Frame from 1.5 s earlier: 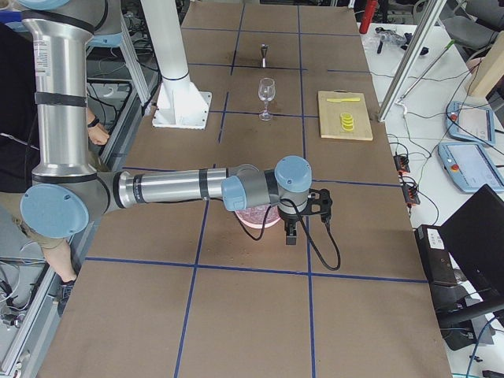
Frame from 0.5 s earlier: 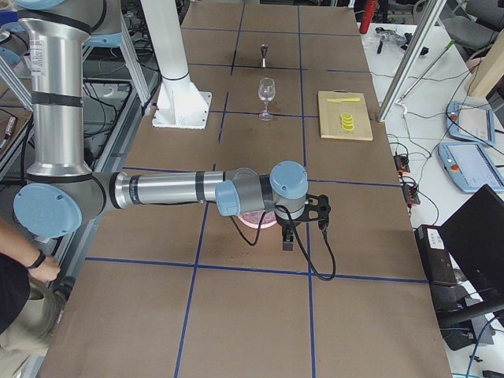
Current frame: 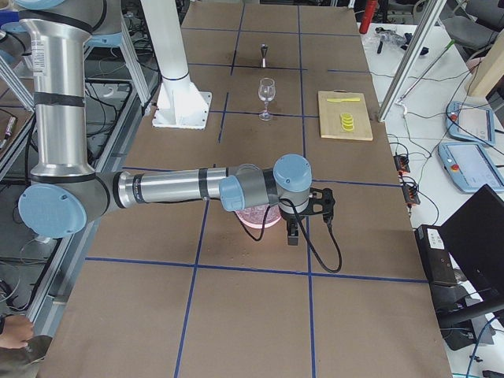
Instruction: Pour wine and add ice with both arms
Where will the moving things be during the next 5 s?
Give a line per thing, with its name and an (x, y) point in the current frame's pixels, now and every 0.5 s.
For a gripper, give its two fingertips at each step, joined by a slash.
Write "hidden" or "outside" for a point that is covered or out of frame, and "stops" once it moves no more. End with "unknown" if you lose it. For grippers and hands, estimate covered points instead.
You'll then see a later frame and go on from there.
robot's left gripper: outside (299, 6)/(291, 11) (285, 22)/(278, 26) (270, 31)/(264, 34) (260, 39)/(256, 42) (254, 46)/(250, 51) (256, 52)/(253, 58) (262, 52)/(260, 60) (263, 56)/(261, 62) stops
robot's right gripper: (293, 212)/(293, 239) (293, 206)/(294, 233) (289, 204)/(291, 230) (286, 202)/(288, 227) stops

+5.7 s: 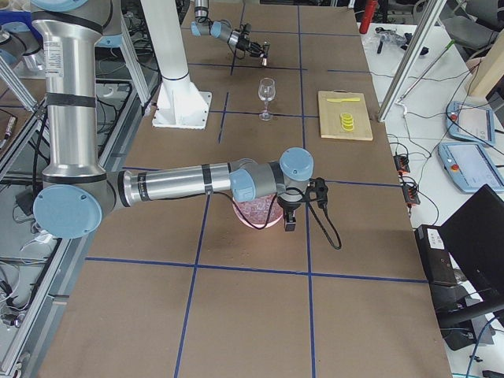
steel jigger: (265, 54) (268, 55) (269, 59) (269, 65) (271, 67) stops
robot's left gripper: (265, 57)/(265, 58) (268, 56)/(268, 58) (270, 62)/(268, 65) (271, 68)/(269, 71) (274, 72)/(272, 75) (275, 72)/(273, 76) (276, 73)/(273, 77) (277, 71)/(275, 74) stops

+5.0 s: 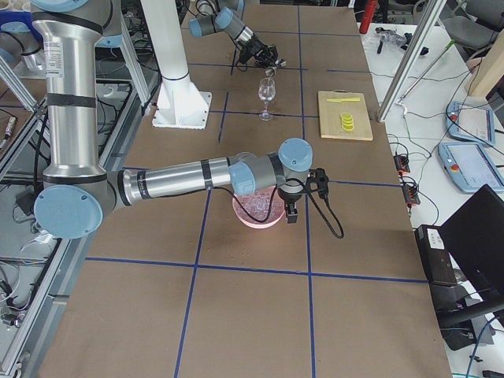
steel jigger: (275, 68) (276, 64) (278, 60) (280, 55) (279, 52) (279, 50) (278, 48) (275, 51) (272, 55) stops
robot's left gripper: (279, 69)/(276, 71) (279, 69)/(276, 71) (279, 67)/(276, 69) (282, 57)/(279, 60) (281, 57)/(279, 60) (279, 59)/(277, 61) (278, 52)/(277, 54) (276, 54)/(275, 56) (271, 60)/(270, 62) stops
robot's right gripper: (286, 194)/(289, 218) (286, 193)/(289, 218) (286, 193)/(289, 217) (286, 190)/(289, 214) (287, 185)/(290, 209) stops

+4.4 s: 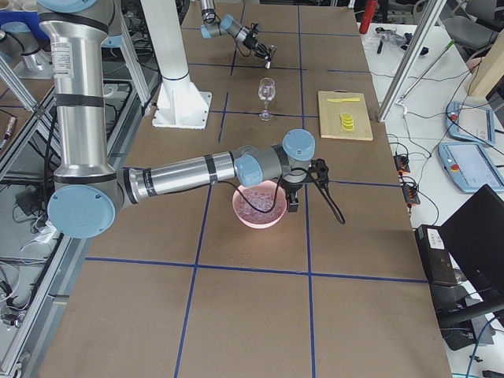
robot's left gripper: (270, 61)/(269, 62) (270, 58)/(270, 60) (269, 58)/(269, 60) (268, 59)/(268, 61) (268, 59)/(267, 61) (268, 59)/(267, 61) (268, 58)/(266, 61) (268, 57)/(265, 62) (265, 56)/(259, 63) (259, 52)/(251, 60) (266, 35)/(257, 43)

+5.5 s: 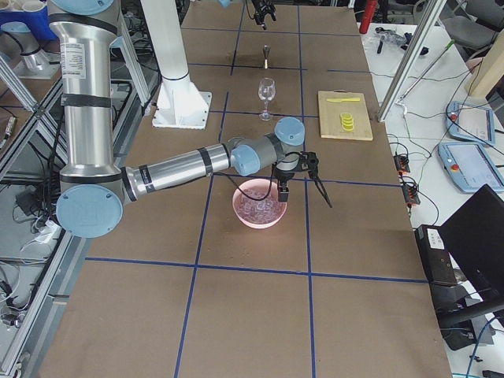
clear ice cube: (257, 212) (257, 212) (257, 212) (257, 210) (258, 202) (260, 194) (264, 161) (268, 123) (263, 91) (260, 79) (263, 87)
robot's left gripper: (273, 23)/(264, 31) (281, 15)/(273, 21) (281, 12)/(274, 18) (281, 11)/(275, 17) (282, 10)/(275, 17) (282, 10)/(275, 16) (280, 10)/(274, 17) (284, 6)/(279, 14) outside/(284, 6) stops
robot's right gripper: (278, 178)/(280, 200) (264, 184)/(265, 205) (260, 190)/(257, 209) (261, 194)/(257, 212) (261, 201)/(258, 213) (261, 193)/(260, 199) (274, 150)/(272, 156) (275, 116)/(273, 121) (270, 84)/(268, 89) (265, 72)/(263, 77) (268, 71)/(264, 80)

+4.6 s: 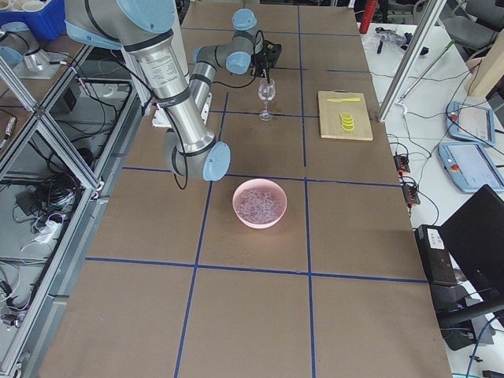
clear ice cube: (259, 77) (264, 90) hidden hidden (266, 97) stops
robot's right gripper: (265, 72)/(263, 77) (269, 70)/(263, 82) (276, 84)/(267, 101) (287, 124)/(281, 141) (307, 167)/(305, 187) (301, 201)/(304, 224) (296, 200)/(300, 224) (295, 197)/(299, 221) (293, 189)/(298, 214) (291, 187)/(296, 211) (287, 196)/(292, 220)

